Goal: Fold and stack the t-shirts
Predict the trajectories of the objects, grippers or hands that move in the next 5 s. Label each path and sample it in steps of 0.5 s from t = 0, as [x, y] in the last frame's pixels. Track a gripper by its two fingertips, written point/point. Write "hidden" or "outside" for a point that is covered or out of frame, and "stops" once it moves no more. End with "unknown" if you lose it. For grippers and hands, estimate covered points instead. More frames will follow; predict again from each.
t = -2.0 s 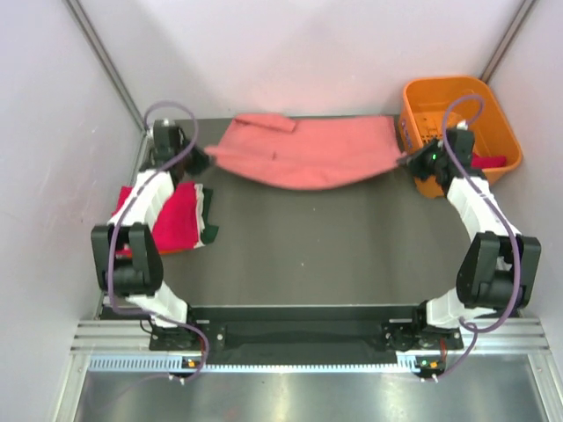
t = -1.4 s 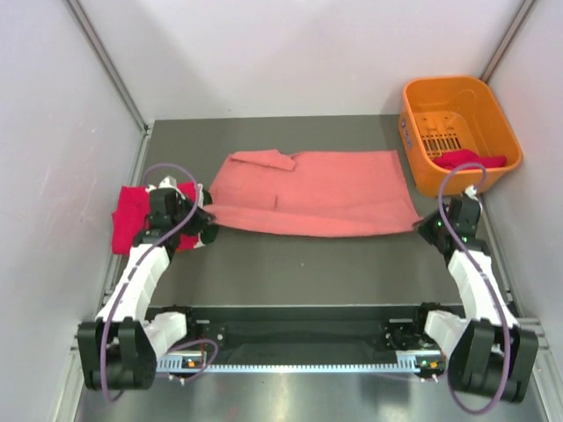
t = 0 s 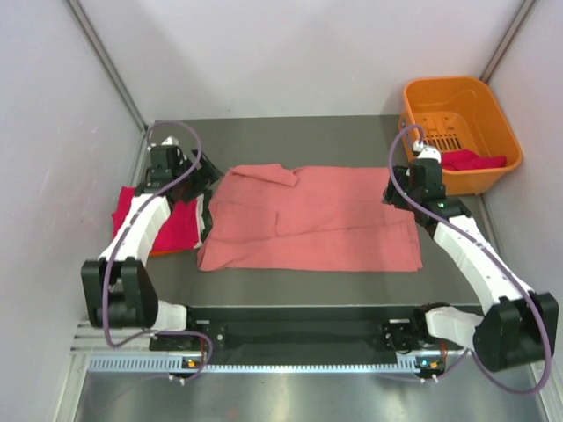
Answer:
robot's left gripper: [203, 191]/[223, 175] [234, 150]/[256, 141] [240, 162]/[260, 156] [249, 170]/[256, 168] [245, 166]/[245, 166] [226, 157]/[226, 157] [218, 157]/[218, 157] [224, 161]/[224, 161] [229, 157]/[229, 157] [242, 156]/[253, 151] [228, 155]/[239, 150]
robot's right gripper: [386, 193]/[403, 196] [373, 170]/[390, 171] [370, 171]/[386, 172] [370, 170]/[386, 171] [370, 170]/[386, 171] [366, 165]/[381, 166] [370, 157]/[386, 159] [366, 161]/[381, 163] [376, 163]/[376, 163] [398, 166]/[398, 166] [399, 164]/[399, 164]

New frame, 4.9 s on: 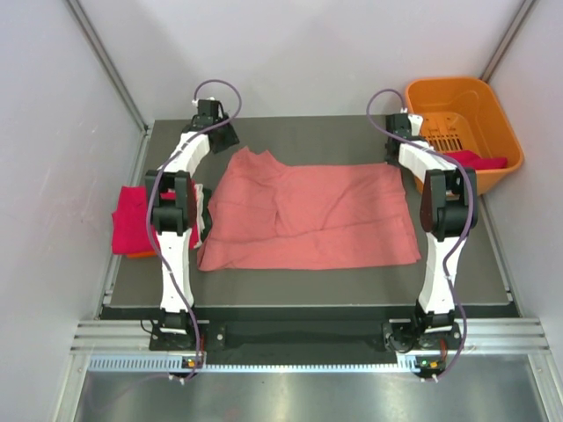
robot's left gripper: [227, 148]/[238, 143] [238, 155]/[248, 149] [224, 159]/[233, 150] [235, 158]/[242, 148] [239, 148]/[245, 141] [241, 151]/[249, 145] [235, 156]/[246, 150] [234, 157]/[247, 150] [248, 158]/[249, 158] [247, 164]/[247, 164] [243, 157]/[243, 157]

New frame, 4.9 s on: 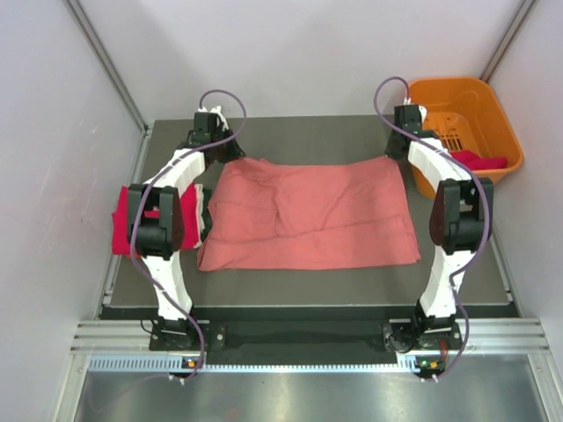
salmon pink t-shirt: [308, 215] [310, 216] [310, 222] [310, 230] [309, 233] stops
robot's left gripper: [244, 155]/[244, 155] [236, 165]/[236, 165] [238, 177]/[238, 177] [226, 193]/[226, 193] [224, 224]/[226, 223] [216, 210]/[232, 204] [220, 216]/[233, 209] [216, 222]/[229, 214] [214, 222]/[227, 214] [208, 223]/[222, 215] [209, 222]/[223, 213]
robot's right gripper: [394, 156]/[394, 156] [403, 165]/[403, 165] [412, 180]/[412, 180] [412, 195]/[412, 195] [409, 211]/[420, 216] [374, 198]/[389, 203] [288, 199]/[301, 199] [268, 220]/[279, 220] [276, 239]/[276, 239] [273, 265]/[283, 264] [258, 240]/[275, 237]

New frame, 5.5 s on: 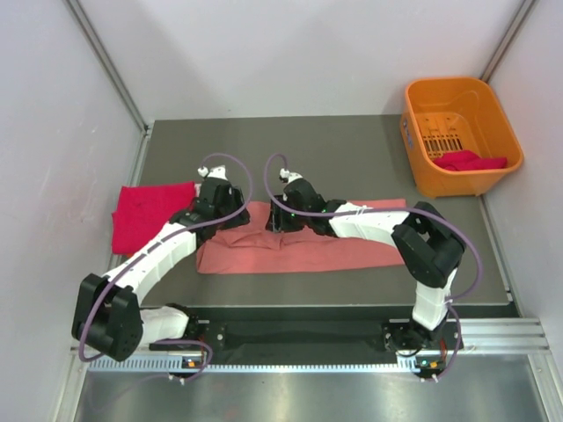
robot's left gripper: [232, 219]/[247, 215] [239, 225]/[253, 224] [241, 226]/[254, 226] [244, 227]/[257, 228] [248, 226]/[259, 228] [248, 230]/[260, 231] [247, 229]/[258, 230] [251, 233]/[262, 235] [252, 233]/[252, 233] [243, 231]/[252, 231] [246, 236]/[256, 239]
robot's right gripper: [268, 227]/[278, 225] [276, 231]/[284, 230] [282, 234]/[283, 234] [280, 238]/[280, 238] stops

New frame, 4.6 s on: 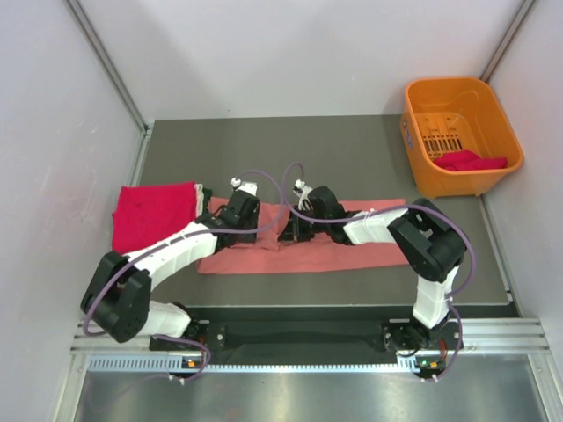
robot's left gripper: [243, 233]/[253, 234] [247, 234]/[258, 237] [252, 231]/[262, 235] [254, 236]/[262, 239] [249, 230]/[249, 230] [215, 237]/[215, 237] [206, 254]/[210, 251] [200, 254]/[217, 241] [222, 235]/[237, 224] [229, 232]/[242, 221] [235, 214]/[248, 206]
robot's right gripper: [279, 238]/[279, 238] [279, 239]/[279, 239] [279, 239]/[279, 239] [280, 240]/[280, 240] [280, 240]/[280, 240] [273, 246]/[273, 246] [271, 265]/[274, 264] [272, 258]/[281, 255] [351, 224]/[366, 226] [368, 227]/[382, 229] [346, 244]/[364, 244]

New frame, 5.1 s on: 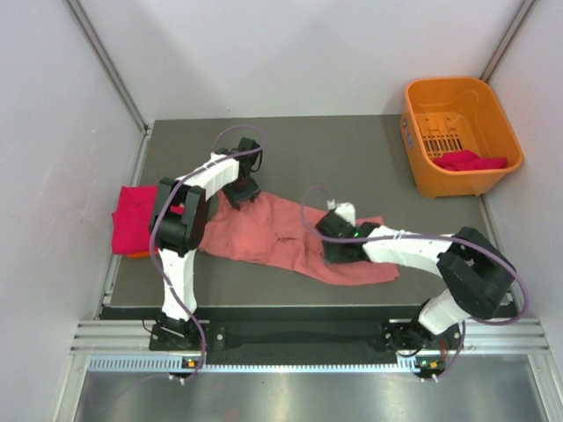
salmon pink t-shirt: [295, 238] [280, 242] [285, 230] [285, 230] [285, 230] [287, 231] [291, 224] [294, 212] stops
robot's left gripper: [238, 209]/[251, 202] [258, 182]/[269, 177] [273, 162]/[285, 156] [261, 161]/[283, 153] [234, 177]/[258, 167] [230, 201]/[249, 191] [251, 166]/[251, 166] [271, 148]/[279, 143] [242, 183]/[263, 172] [230, 248]/[249, 240] [241, 281]/[258, 275]
robot's right gripper: [330, 258]/[347, 256] [266, 294]/[286, 287] [314, 208]/[330, 210] [306, 171]/[320, 176] [304, 180]/[316, 185] [298, 189]/[305, 193] [313, 185]/[313, 185] [327, 174]/[332, 178] [339, 205]/[351, 211] [335, 265]/[346, 267] [324, 280]/[333, 282]

